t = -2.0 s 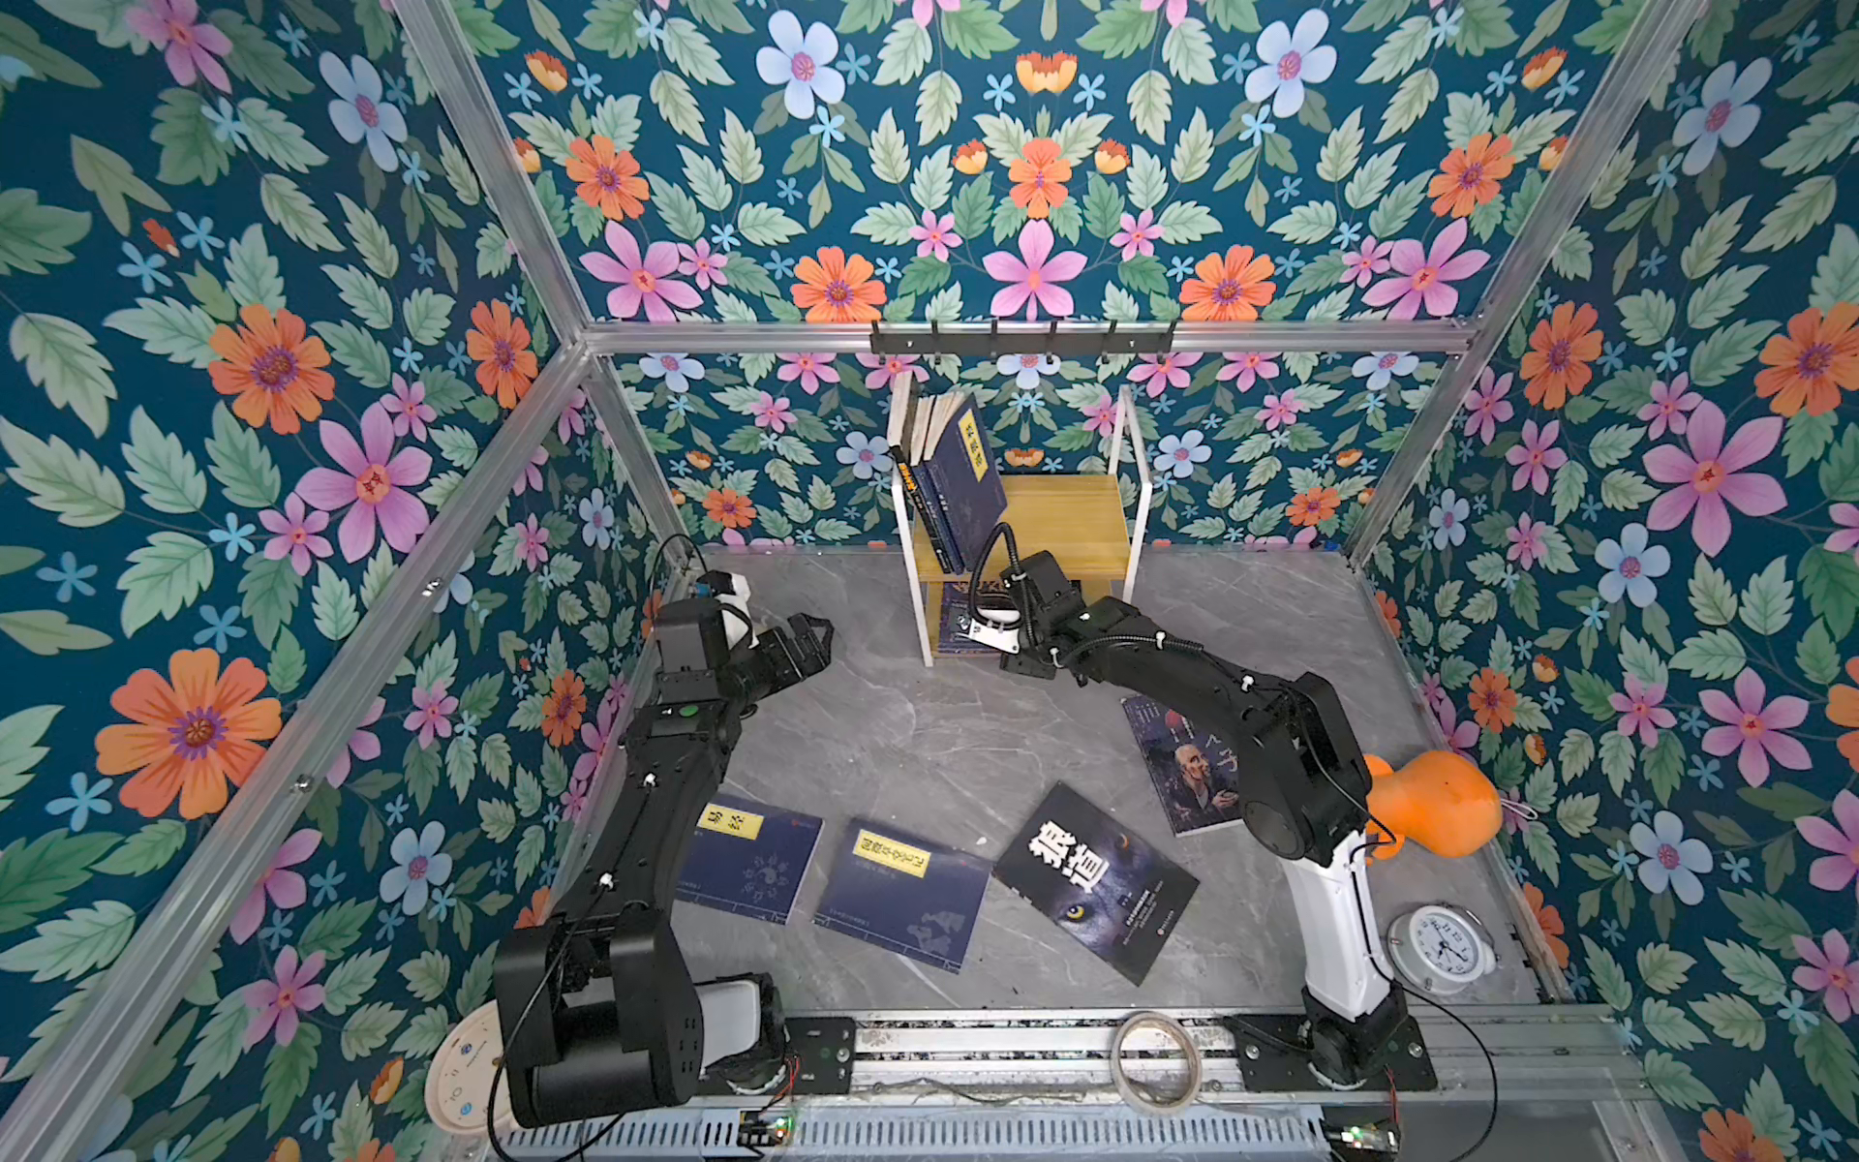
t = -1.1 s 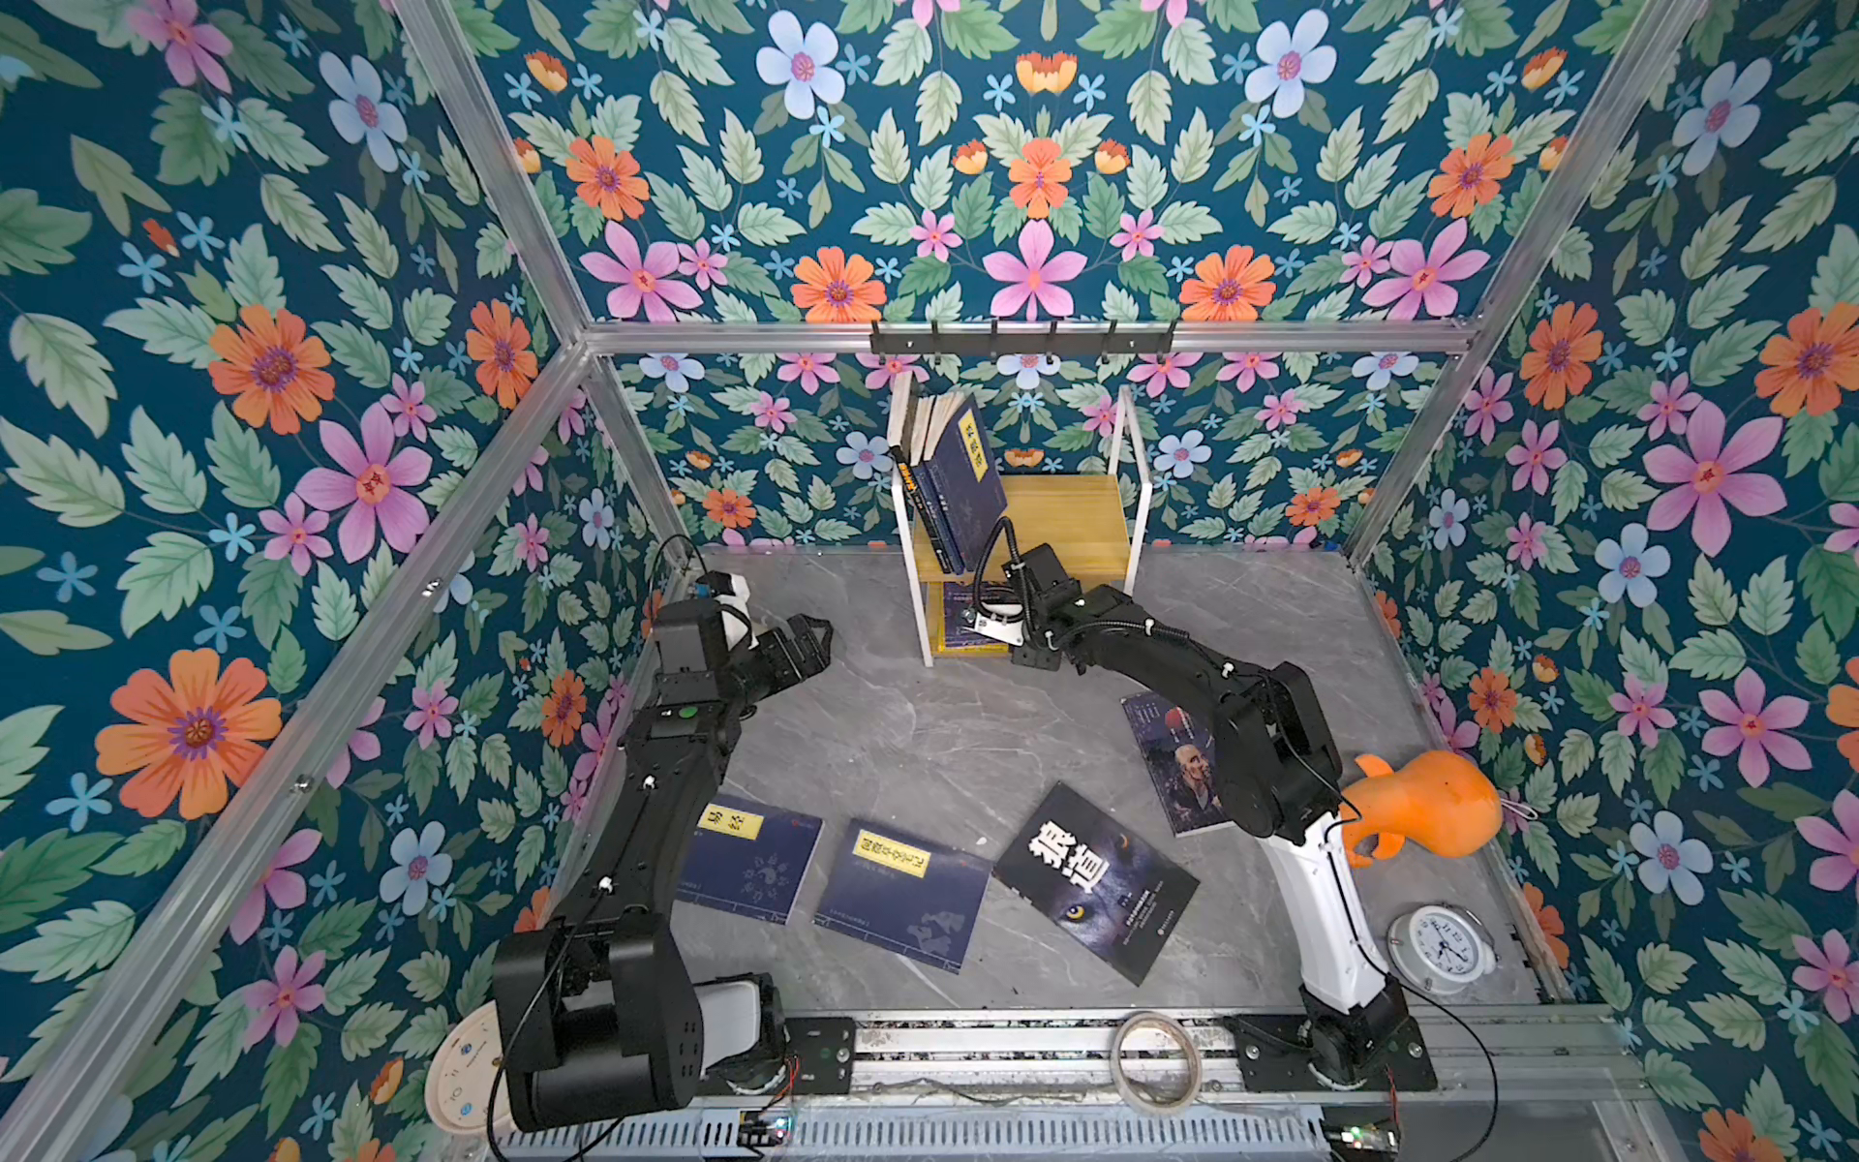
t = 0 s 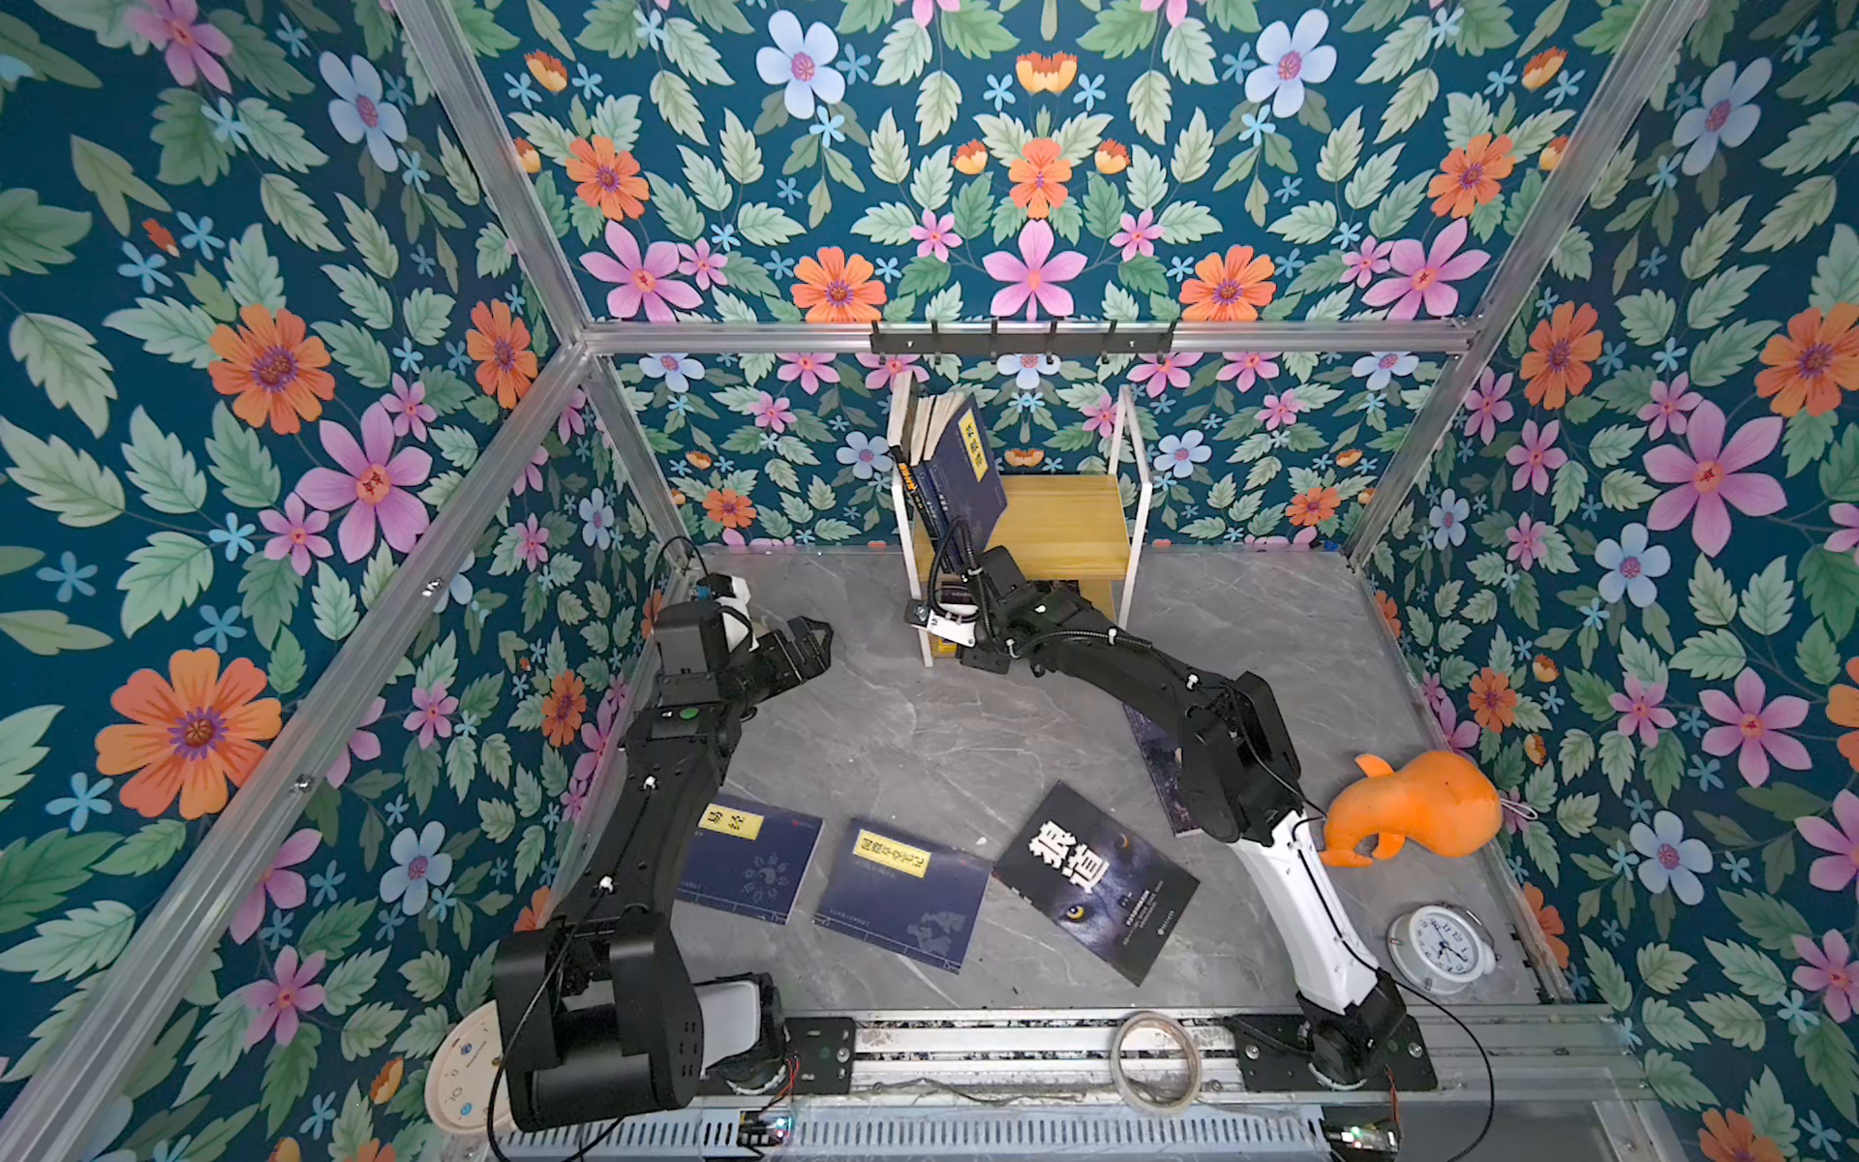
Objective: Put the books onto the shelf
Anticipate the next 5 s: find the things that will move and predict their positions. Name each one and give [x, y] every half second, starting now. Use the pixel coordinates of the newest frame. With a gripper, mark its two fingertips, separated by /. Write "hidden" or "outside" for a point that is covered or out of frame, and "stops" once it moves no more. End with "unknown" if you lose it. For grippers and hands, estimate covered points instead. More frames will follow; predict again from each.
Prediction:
blue book with long yellow label: [900, 892] [900, 892] [900, 892] [900, 892] [900, 892] [900, 892] [900, 892] [901, 878] [903, 846] [903, 834] [906, 822]
left gripper: [828, 625]/[831, 659] [828, 625]/[831, 659] [828, 625]/[831, 659] [836, 619]/[831, 661] [845, 613]/[831, 662] [851, 648]/[831, 694] [854, 642]/[834, 688] [855, 650]/[832, 694] [851, 708]/[832, 741] [867, 774]/[852, 798] [883, 764]/[869, 791]
right gripper: [947, 642]/[953, 622] [943, 640]/[949, 620] [941, 639]/[947, 619] [950, 709]/[959, 686] [961, 796]/[973, 770] [898, 959]/[906, 921] [886, 982]/[895, 944] [894, 952]/[902, 921] [902, 913]/[909, 884] [899, 901]/[907, 872] [902, 888]/[909, 859]

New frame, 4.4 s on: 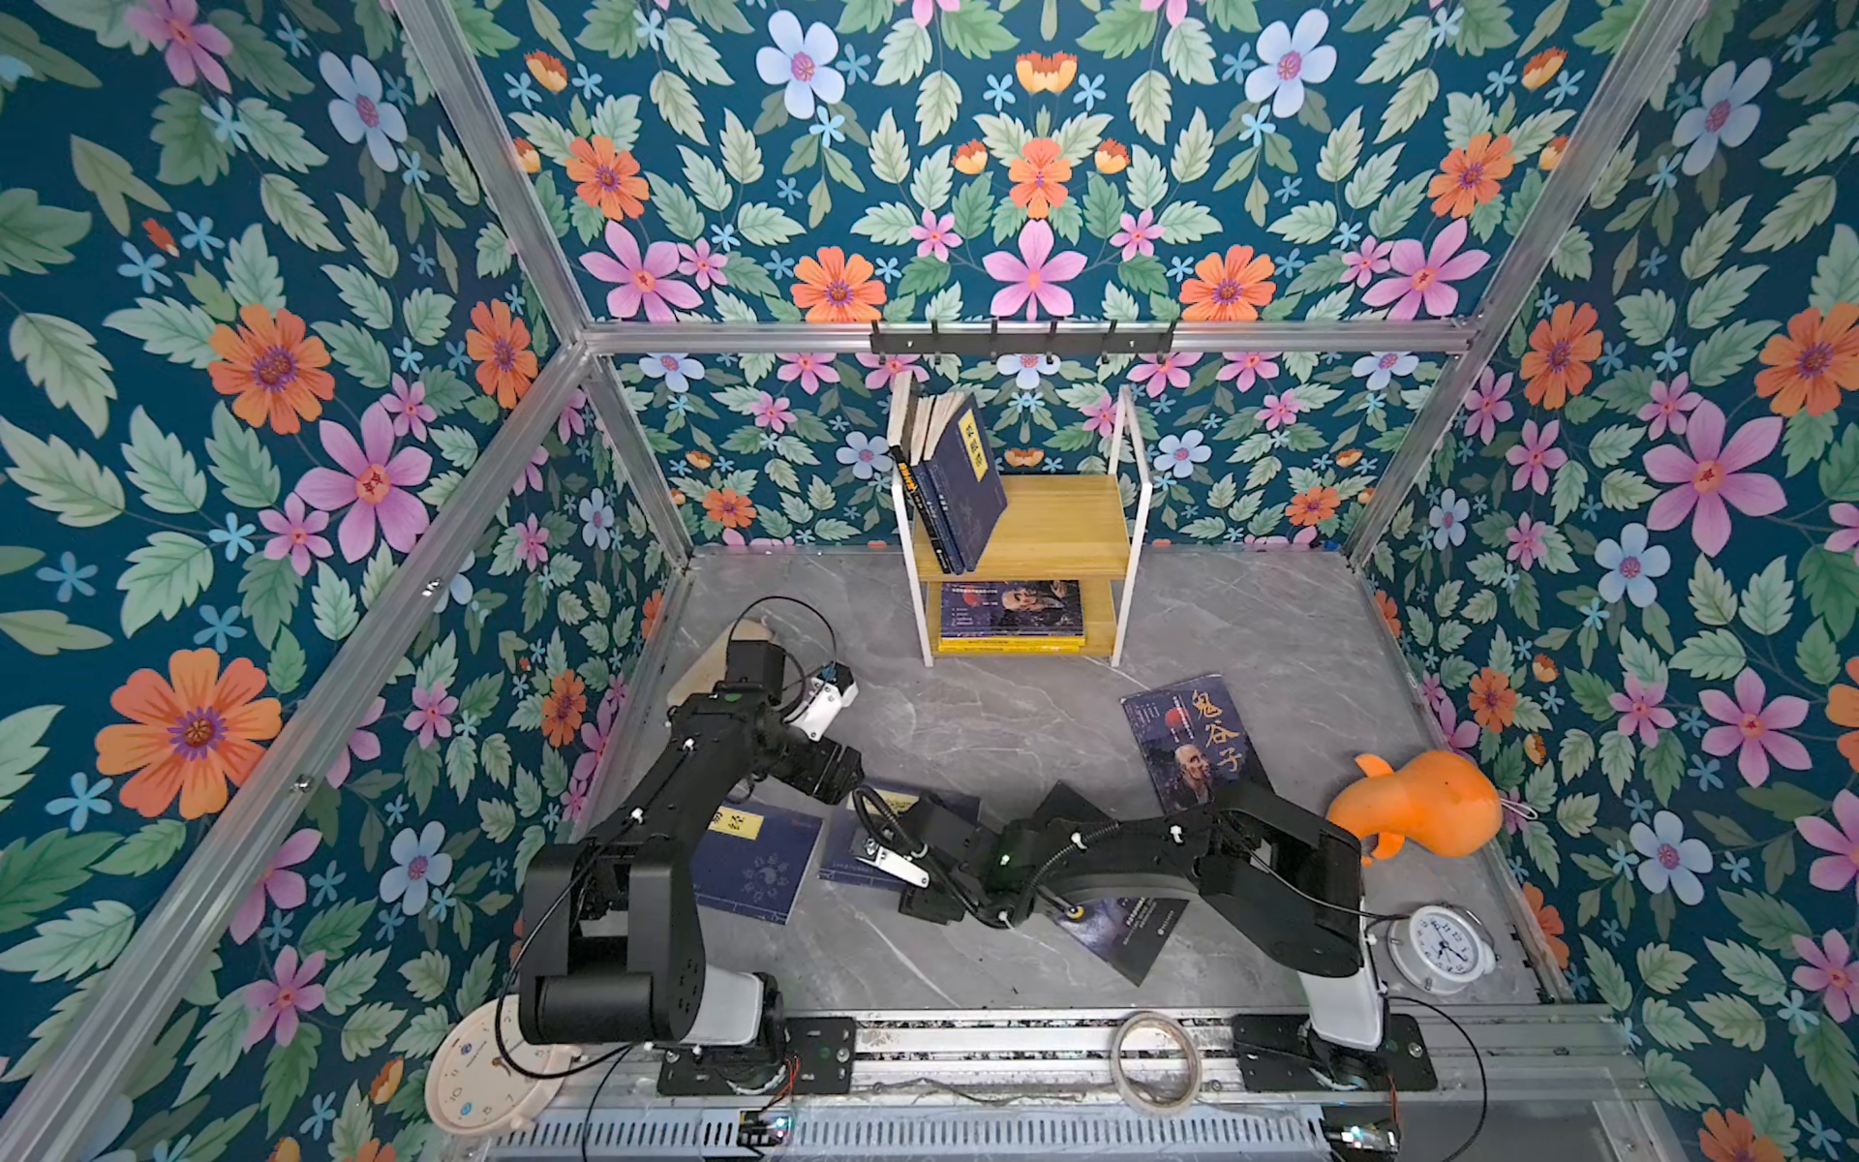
blue book with long yellow label: [903, 837] [903, 825] [915, 810] [924, 790] [932, 781] [941, 779] [931, 732] [921, 686] [946, 618] [971, 550] [996, 482]
left gripper: [863, 776]/[848, 799] [883, 767]/[869, 793] [883, 752]/[871, 781] [889, 744]/[877, 770] [895, 741]/[883, 761] [895, 744]/[880, 764] [851, 713]/[841, 749] [808, 683]/[802, 735] [818, 682]/[810, 733] [829, 681]/[819, 731] [840, 680]/[828, 729]
right gripper: [898, 903]/[906, 874] [903, 892]/[909, 863] [898, 874]/[906, 845] [912, 877]/[915, 837] [909, 854]/[924, 819] [929, 845]/[941, 813] [934, 784]/[945, 763] [938, 723]/[950, 712] [959, 659]/[971, 651] [979, 596]/[992, 590] [999, 532]/[1014, 529]

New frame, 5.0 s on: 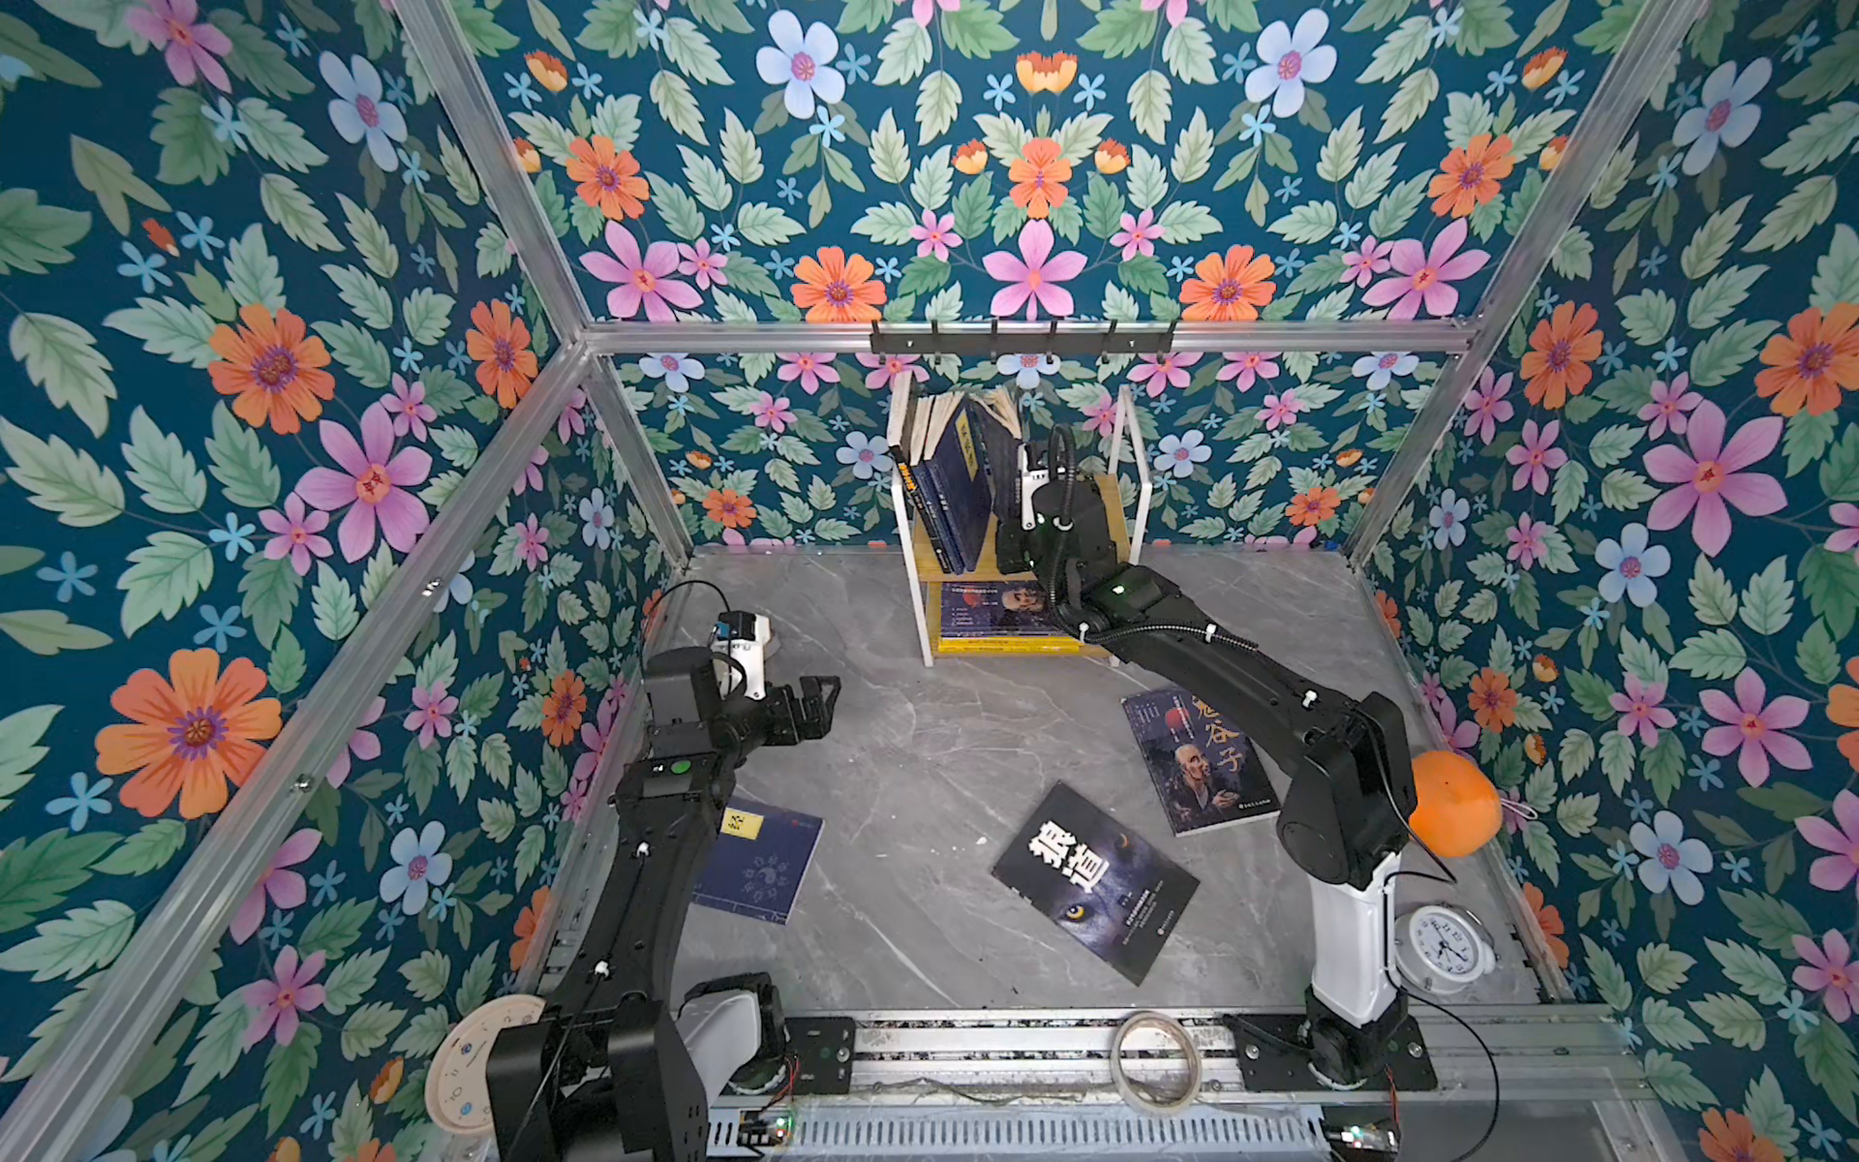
blue book with long yellow label: [996, 482] [978, 484] stops
right gripper: [999, 532]/[1014, 529] [983, 542]/[997, 537] [973, 550]/[987, 544] [967, 559]/[981, 550] [972, 582]/[987, 565] [982, 587]/[993, 572] [960, 587]/[969, 572] [956, 584]/[964, 570] [958, 579]/[967, 567] [964, 575]/[973, 563] [975, 608]/[987, 599]

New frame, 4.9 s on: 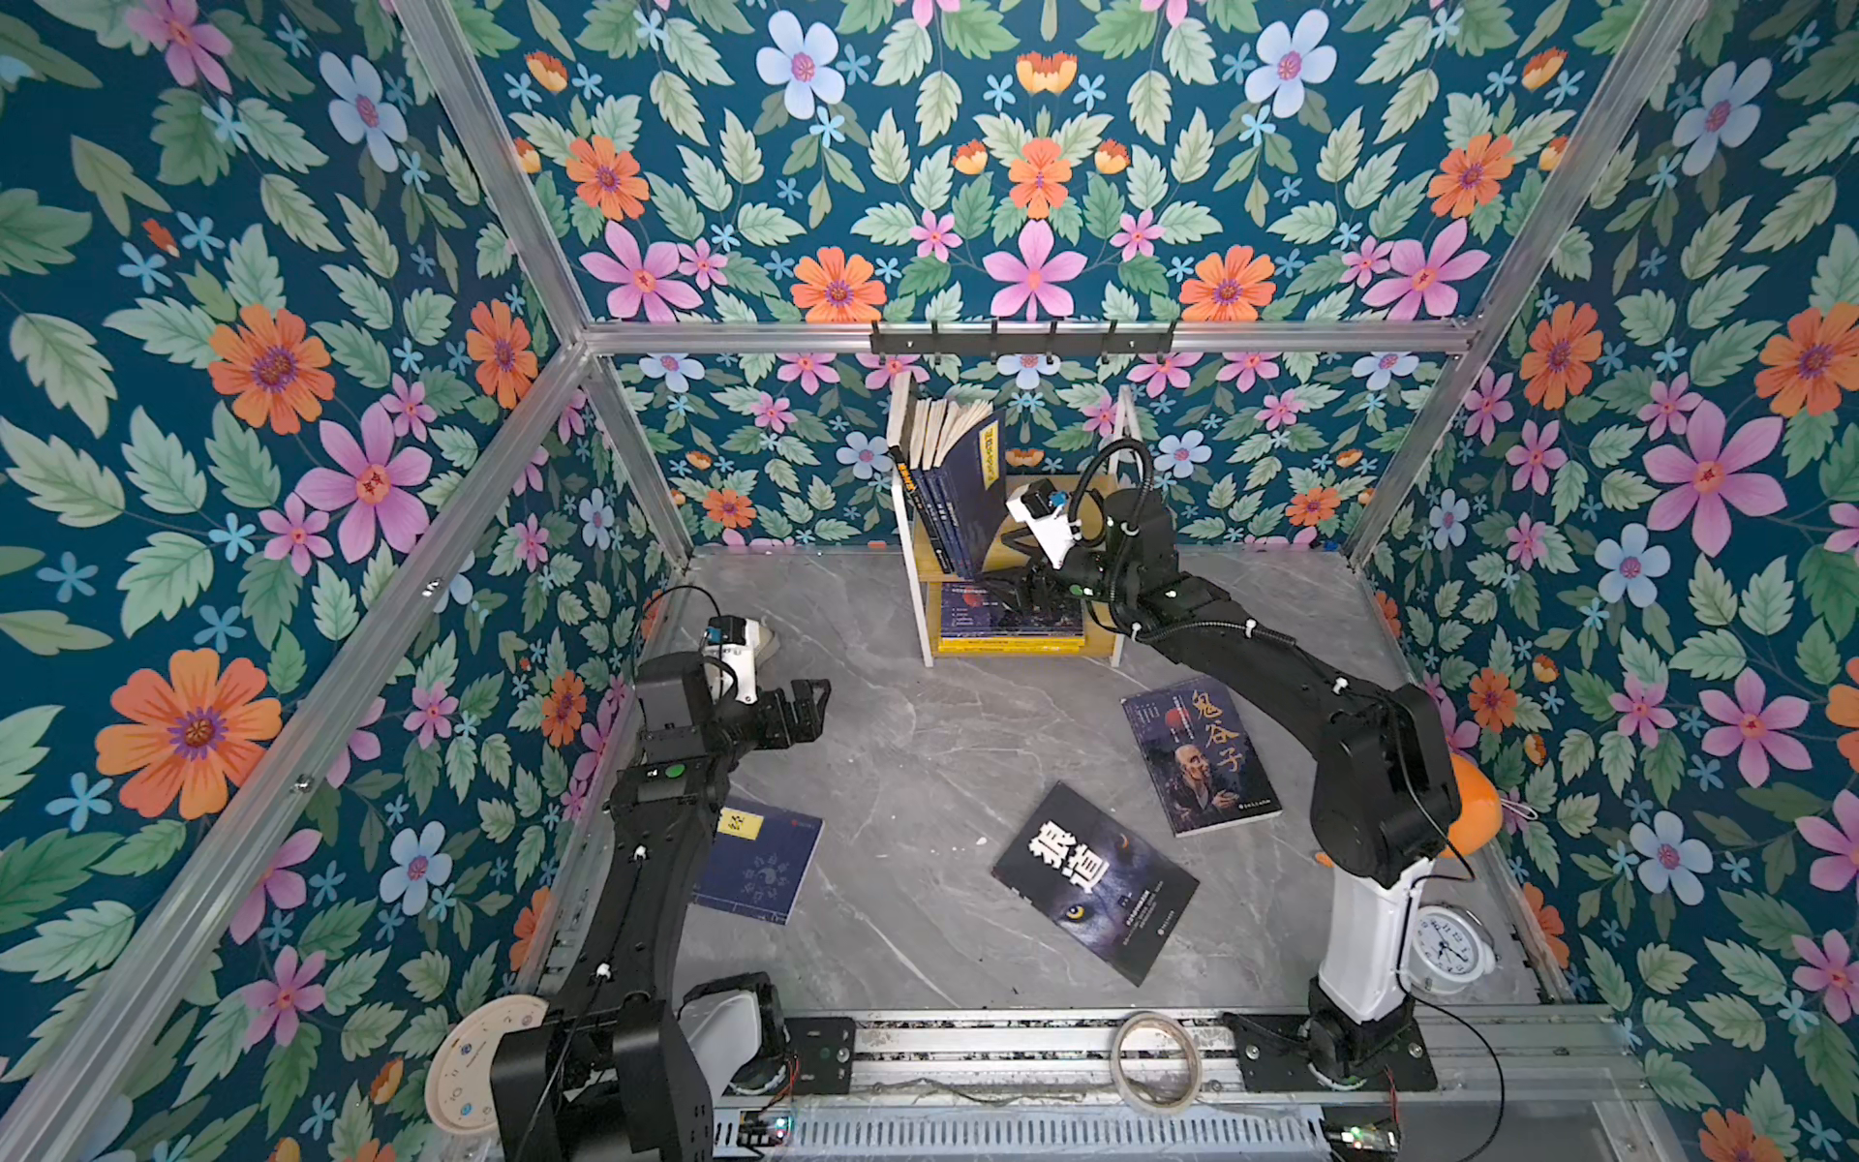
blue book with short yellow label: [741, 857] [741, 857] [741, 857] [741, 857] [741, 857] [753, 854] [778, 847] [808, 820] [838, 797] [860, 785] [873, 754]
left gripper: [831, 683]/[819, 732] [773, 674]/[764, 723] [715, 774]/[702, 815] [702, 829]/[686, 860] [716, 840]/[699, 864] [723, 837]/[707, 858] [728, 827]/[714, 847] [754, 797]/[741, 817] [783, 772]/[771, 792] [803, 761]/[790, 782] [806, 726]/[791, 762]
right gripper: [982, 590]/[990, 575] [932, 726]/[964, 749] [864, 838]/[904, 868] [824, 892]/[871, 924] [816, 896]/[860, 928] [821, 877]/[860, 904] [842, 862]/[882, 890] [852, 871]/[891, 902] [858, 869]/[892, 886] [866, 828]/[886, 805] [878, 793]/[896, 775]

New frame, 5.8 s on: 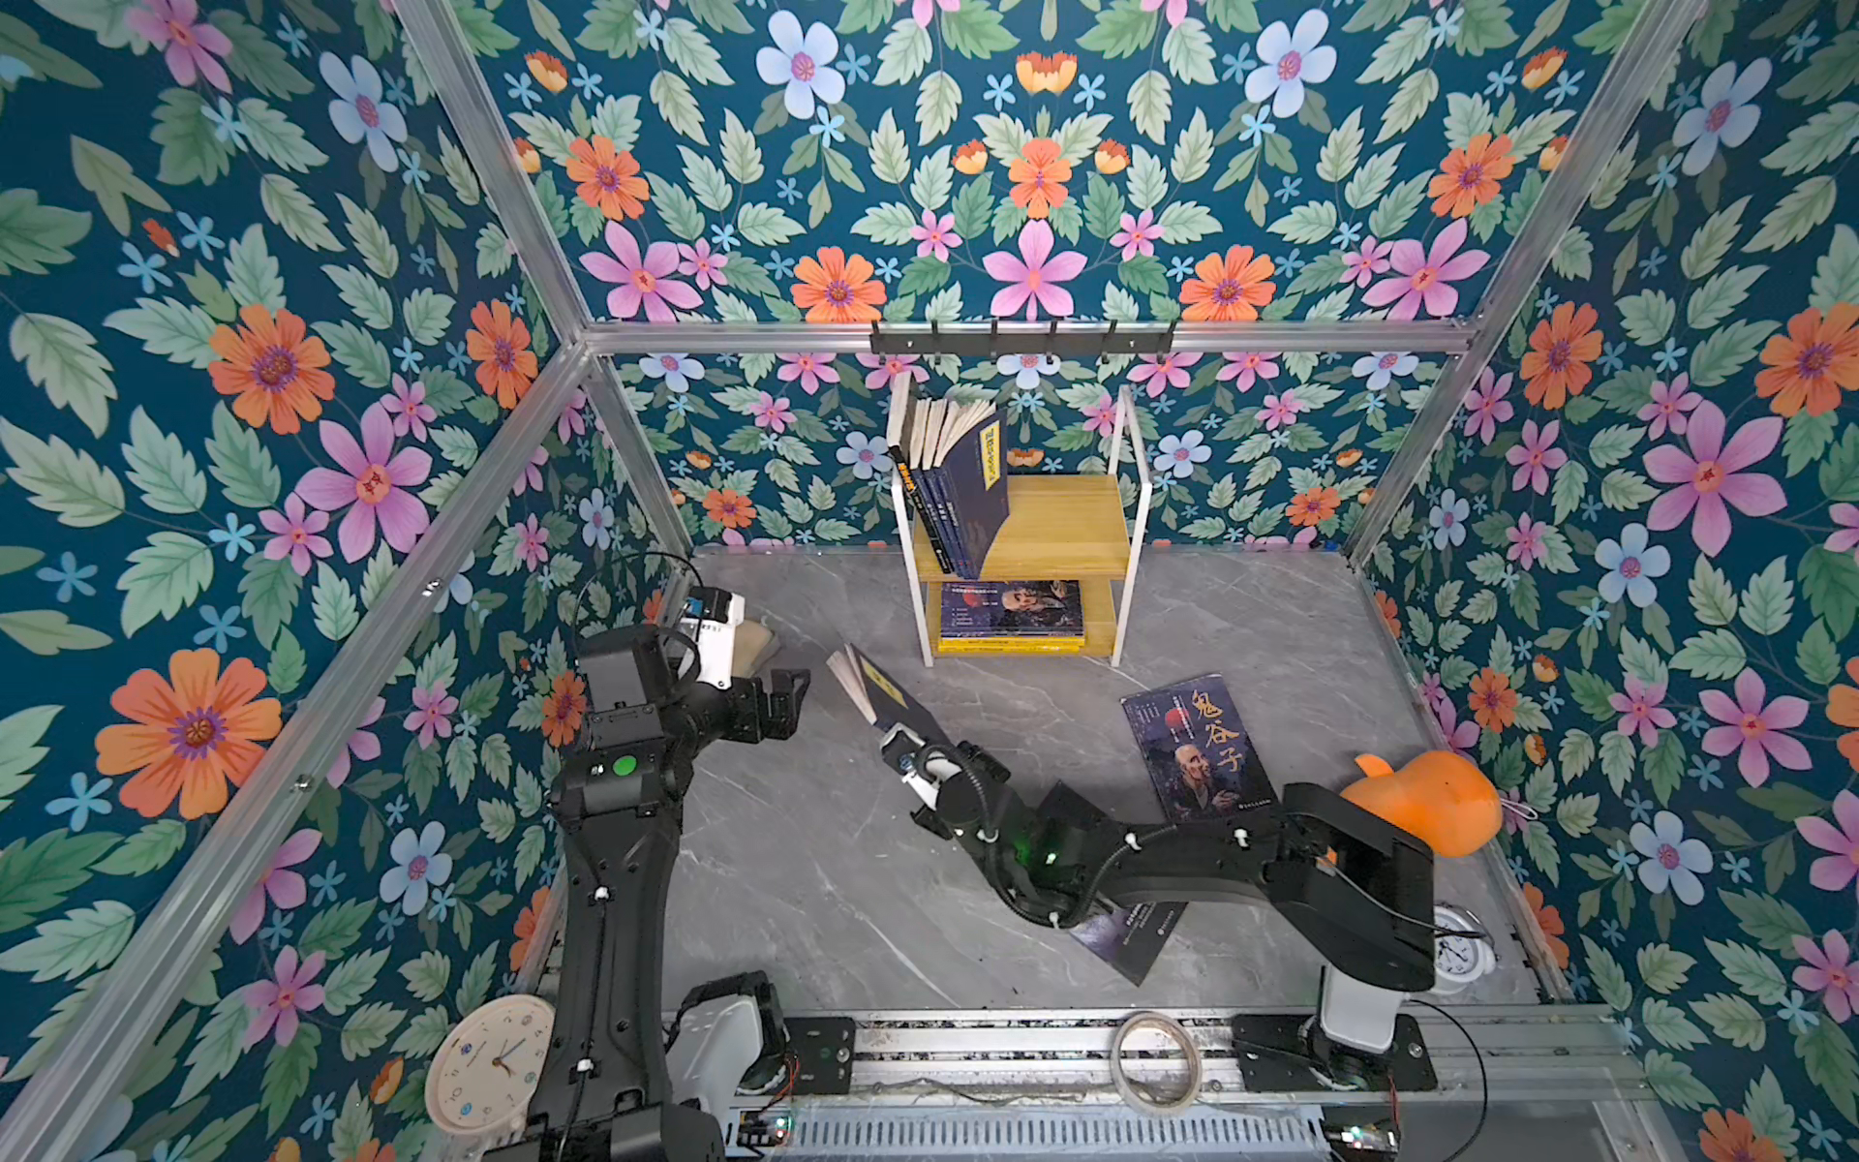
blue book with short yellow label: [892, 706] [960, 613] [1027, 520] [1031, 484] [992, 487] [976, 491] stops
left gripper: [810, 674]/[793, 732] [829, 690]/[809, 748] [847, 705]/[825, 764] stops
right gripper: [898, 741]/[912, 729] [961, 663]/[975, 655] [1023, 586]/[1038, 581] [1028, 557]/[1042, 553] [993, 560]/[1007, 554] [976, 567]/[992, 560] [971, 577]/[991, 568] [974, 598]/[992, 588] [959, 586]/[971, 575] [956, 586]/[967, 572] [979, 589]/[990, 575]

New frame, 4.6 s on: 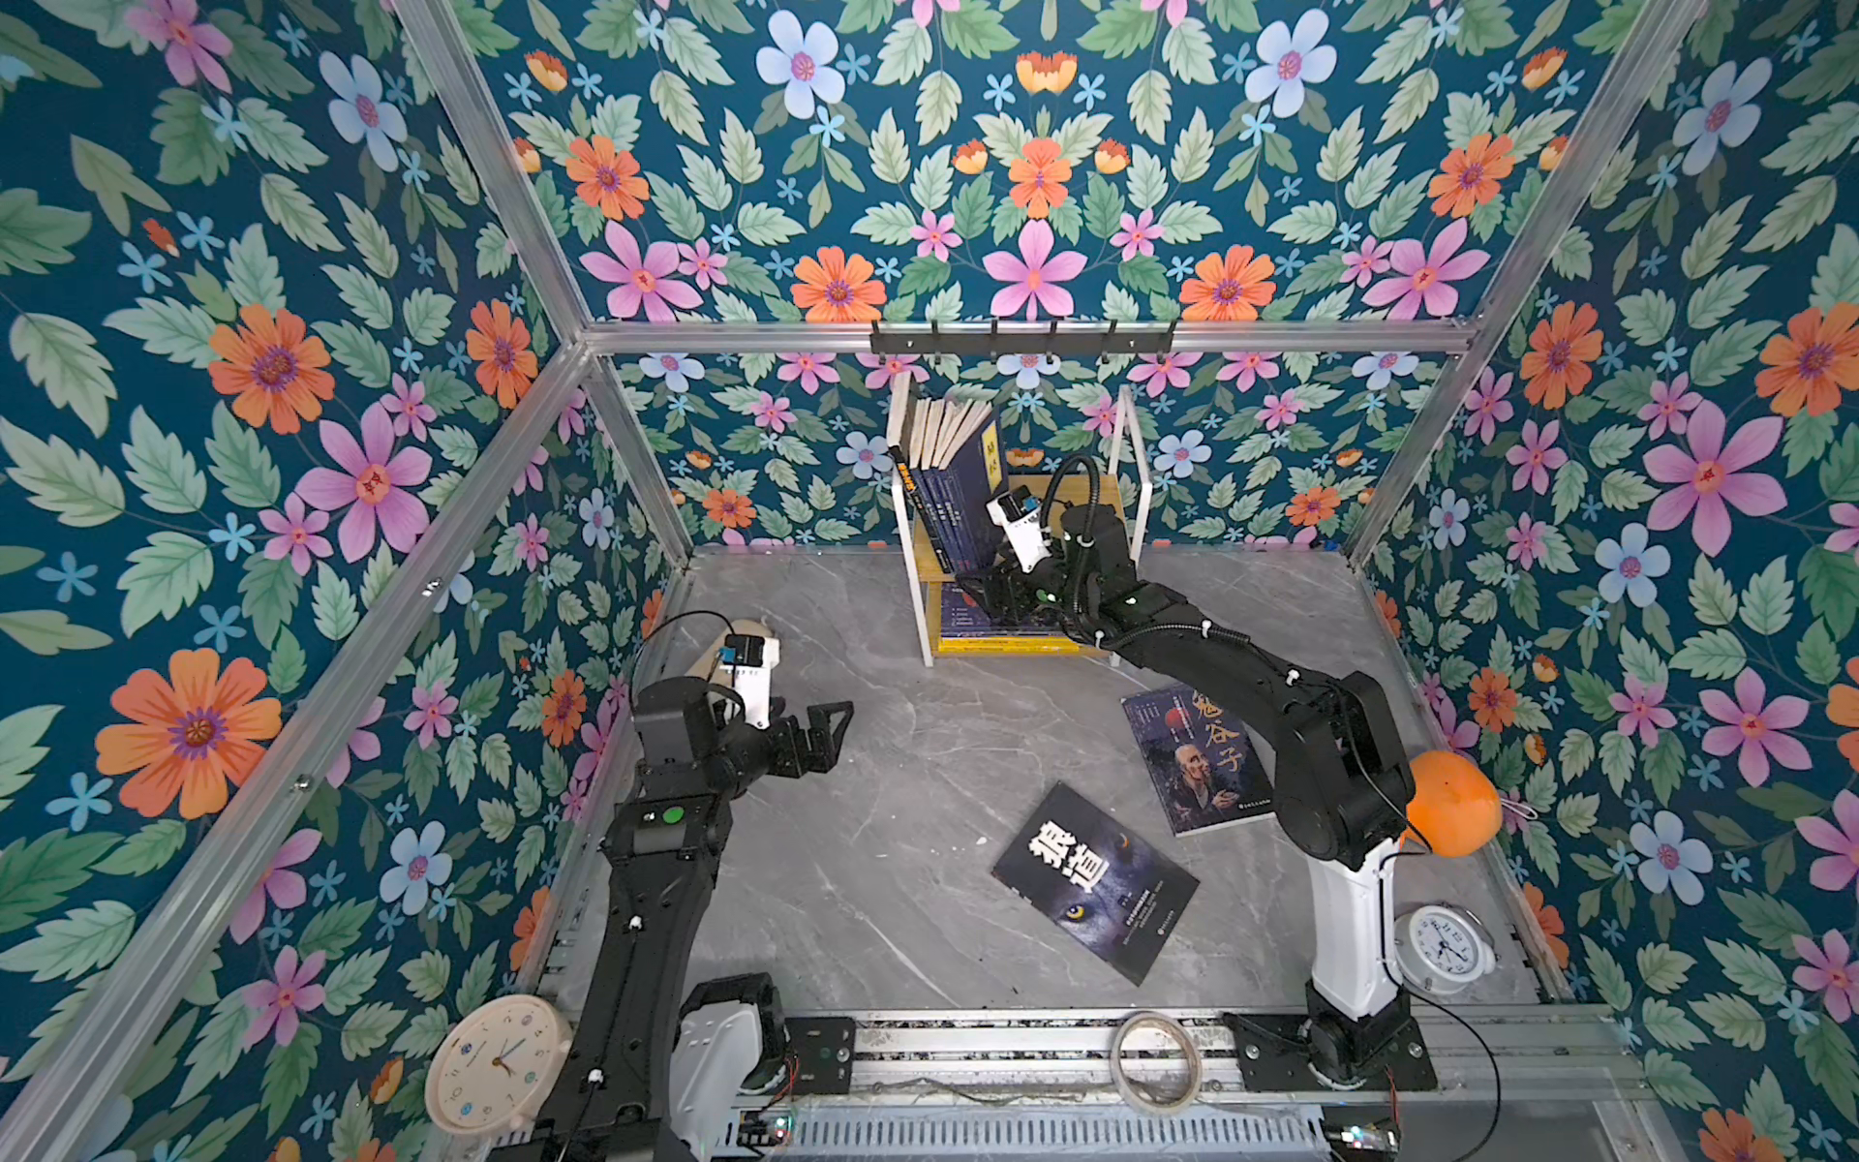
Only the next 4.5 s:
black book with wolf cover: [1095, 880] [1095, 880] [1095, 880] [1095, 880] [1095, 880] [1084, 878] [1067, 874] [1044, 870] [1022, 865] [1014, 860]
left gripper: [854, 706]/[834, 764] [854, 709]/[834, 767] [880, 720]/[854, 773] [919, 735]/[885, 780] [954, 755]/[925, 787] [972, 771]/[950, 794] [980, 784]/[965, 801] [983, 798]/[970, 814] stops
right gripper: [956, 587]/[967, 572] [985, 590]/[996, 575] [1060, 657]/[1086, 697] [1123, 761]/[1142, 796] [1149, 830]/[1165, 857] [1146, 854]/[1159, 877] [1130, 854]/[1140, 877] [1108, 855]/[1116, 877] [1083, 860]/[1093, 880] [1072, 863]/[1083, 883]

